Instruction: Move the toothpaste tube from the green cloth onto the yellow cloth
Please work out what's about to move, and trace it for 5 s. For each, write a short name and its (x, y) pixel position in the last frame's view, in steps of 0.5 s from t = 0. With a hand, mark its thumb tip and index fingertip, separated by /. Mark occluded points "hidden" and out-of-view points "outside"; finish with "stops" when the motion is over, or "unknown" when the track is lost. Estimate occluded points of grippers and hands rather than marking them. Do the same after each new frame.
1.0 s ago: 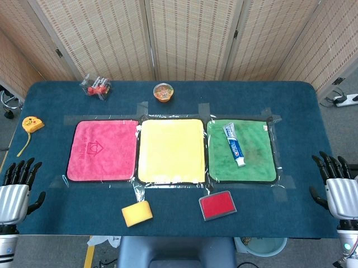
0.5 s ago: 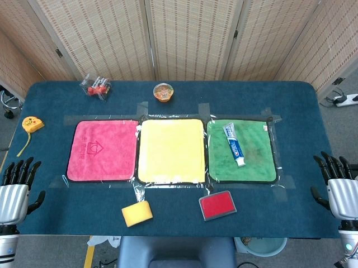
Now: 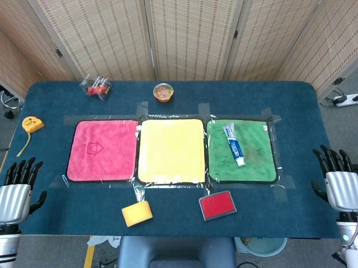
blue and white toothpaste tube: (234, 144) (234, 144) (234, 144) (234, 144) (234, 144) (231, 144) (220, 143) (210, 140) (206, 139) stops
left robot hand: (45, 192)/(42, 162) (42, 193)/(39, 164) (39, 195)/(35, 165) (37, 197)/(32, 167) (36, 197)/(31, 168) (36, 198)/(31, 169) (35, 199)/(30, 169) (33, 199)/(28, 170) stops
right robot hand: (313, 180)/(313, 150) (286, 167)/(281, 132) (267, 155)/(257, 122) (255, 151)/(239, 122) (247, 152)/(229, 125) (239, 152)/(220, 126) (225, 151)/(205, 126) (212, 150)/(191, 124) (221, 146)/(203, 118) (228, 142)/(213, 113) (226, 142)/(212, 113)

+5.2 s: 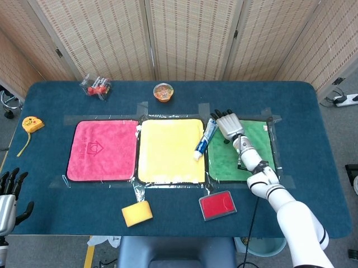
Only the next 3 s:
blue and white toothpaste tube: (206, 139) (206, 139) (205, 140) (195, 150) (183, 155) (187, 155) (188, 155)
left robot hand: (32, 202)/(27, 173) (31, 202)/(26, 173) (30, 203)/(25, 174) (31, 203)/(26, 174) (29, 205)/(23, 176) (33, 200)/(27, 171) (40, 194)/(36, 165)
right robot hand: (225, 142)/(211, 114) (222, 141)/(209, 113) (217, 142)/(205, 115) (201, 150)/(187, 126) (189, 151)/(173, 128) (209, 141)/(194, 114) (250, 149)/(239, 117)

